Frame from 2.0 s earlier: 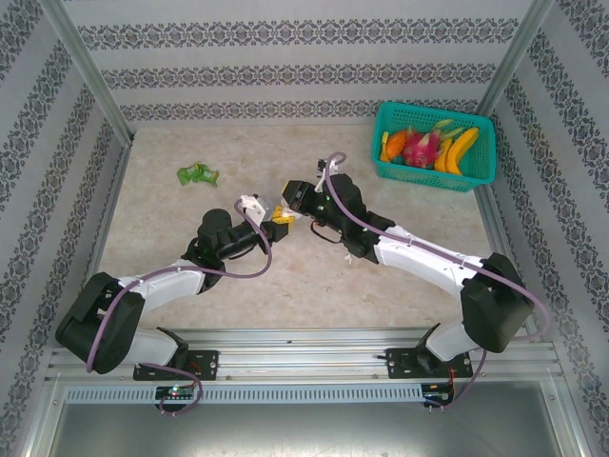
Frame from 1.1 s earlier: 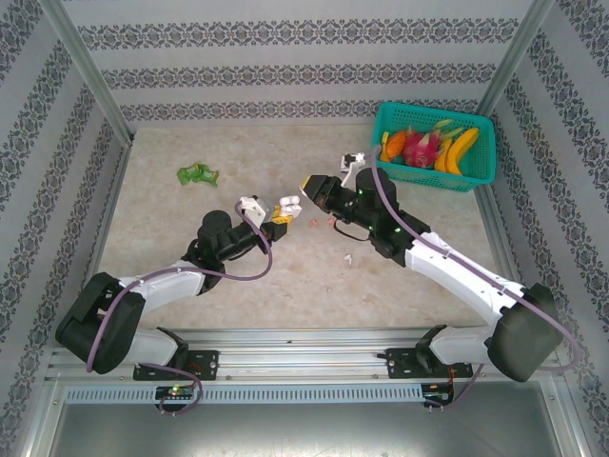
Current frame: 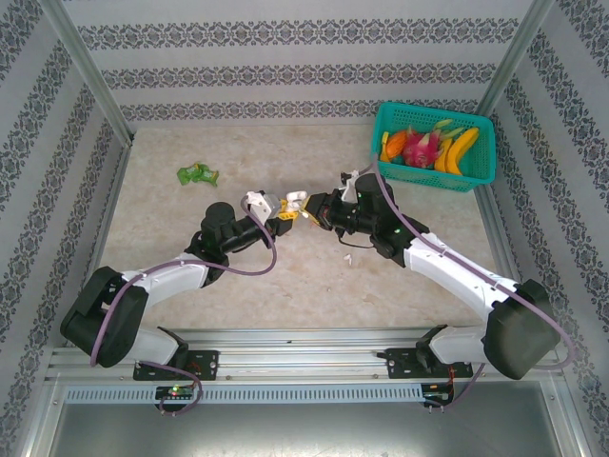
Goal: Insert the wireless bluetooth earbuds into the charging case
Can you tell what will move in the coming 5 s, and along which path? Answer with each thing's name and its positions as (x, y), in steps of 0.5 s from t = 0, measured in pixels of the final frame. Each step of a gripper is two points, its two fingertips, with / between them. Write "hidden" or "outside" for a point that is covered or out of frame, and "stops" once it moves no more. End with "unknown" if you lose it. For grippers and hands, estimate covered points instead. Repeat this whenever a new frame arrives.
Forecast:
white charging case: (296, 201) (272, 192) (270, 193) stops
white earbud: (305, 214) (317, 233) (311, 259) (305, 261) hidden hidden (311, 271) hidden hidden (310, 264) (310, 264)
robot's left gripper: (294, 207)/(297, 212) (270, 199)/(274, 202) (267, 200)/(272, 203) stops
robot's right gripper: (302, 207)/(304, 208) (314, 226)/(315, 228) (308, 257)/(309, 258) (302, 255)/(303, 257) (302, 260)/(305, 260) (305, 263)/(313, 263) (299, 260)/(318, 261) (298, 273)/(318, 274) (286, 263)/(305, 264) (290, 248)/(309, 250) (297, 260)/(316, 262)

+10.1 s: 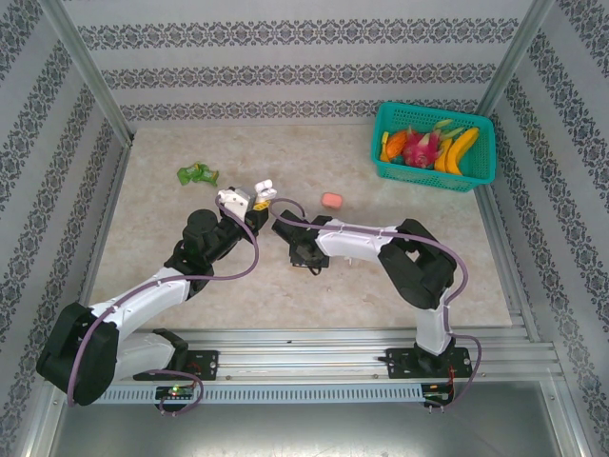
white charging case: (265, 191) (265, 191) (267, 192) (279, 195) (286, 189) (288, 178) (289, 166) stops
robot's left gripper: (263, 198)/(268, 202) (263, 198)/(268, 201) (264, 198)/(269, 201) (276, 205)/(280, 209) (286, 190)/(290, 195) (288, 176)/(292, 180) stops
robot's right gripper: (305, 259)/(312, 260) (313, 251)/(320, 252) (319, 223)/(326, 225) (317, 186)/(323, 189) (302, 163)/(308, 165) (294, 159)/(299, 160) (298, 154)/(302, 155) (292, 157)/(296, 159) (293, 159)/(296, 161) stops

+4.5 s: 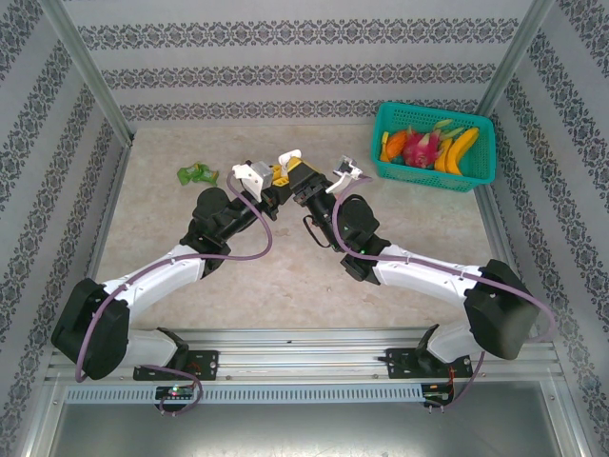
white charging case: (290, 161) (290, 163) (290, 165) (290, 168) (291, 178) (292, 188) (293, 195) stops
robot's left gripper: (290, 170)/(294, 174) (289, 173)/(294, 177) (289, 174)/(294, 178) (289, 177)/(294, 181) (289, 190)/(293, 195) (291, 200)/(294, 205) stops
robot's right gripper: (293, 160)/(296, 162) (291, 162)/(296, 165) (292, 162)/(297, 165) (294, 162)/(303, 168) (306, 180)/(320, 185) (308, 219)/(324, 219) (294, 218)/(310, 216) (286, 211)/(302, 209) (283, 210)/(297, 209) (288, 209)/(296, 208) (295, 202)/(300, 202)

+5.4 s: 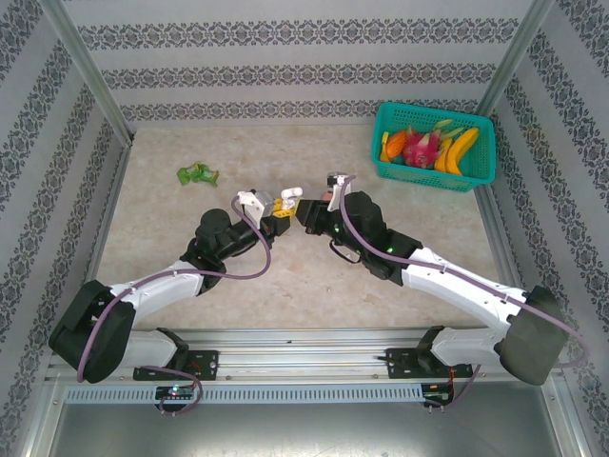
white charging case: (291, 198) (289, 203) (281, 206) (271, 203) stops
white earbud: hidden (307, 247) (313, 278) hidden hidden hidden hidden hidden (324, 276) (325, 278) (327, 280)
robot's left gripper: (290, 205)/(294, 210) (290, 210)/(294, 214) (276, 214)/(281, 217) (267, 210)/(272, 213) stops
robot's right gripper: (297, 203)/(301, 204) (308, 197)/(312, 197) (315, 235)/(326, 236) (314, 278)/(332, 280) (308, 279)/(326, 280) (313, 282)/(330, 281) (318, 279)/(335, 277) (329, 276)/(347, 275) (324, 266)/(343, 269) (315, 263)/(333, 267) (306, 267)/(323, 270)

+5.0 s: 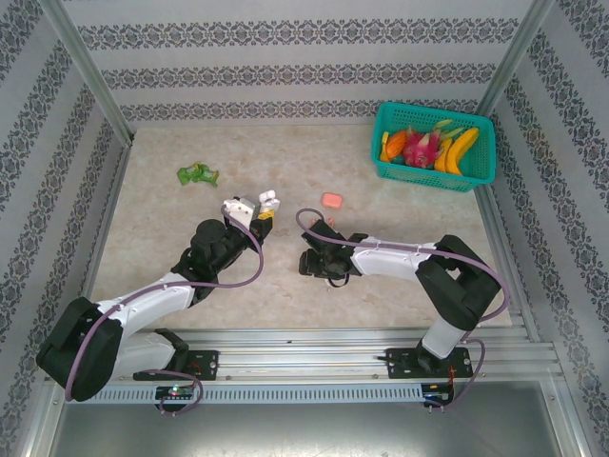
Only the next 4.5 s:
robot's right gripper: (306, 267)/(323, 270) (305, 256)/(325, 257) (314, 270)/(334, 270) (318, 273)/(336, 274) (319, 274)/(335, 276) (322, 275)/(334, 276) (325, 274)/(333, 275) (333, 264)/(340, 265) (330, 260)/(336, 261) (318, 268)/(335, 271)

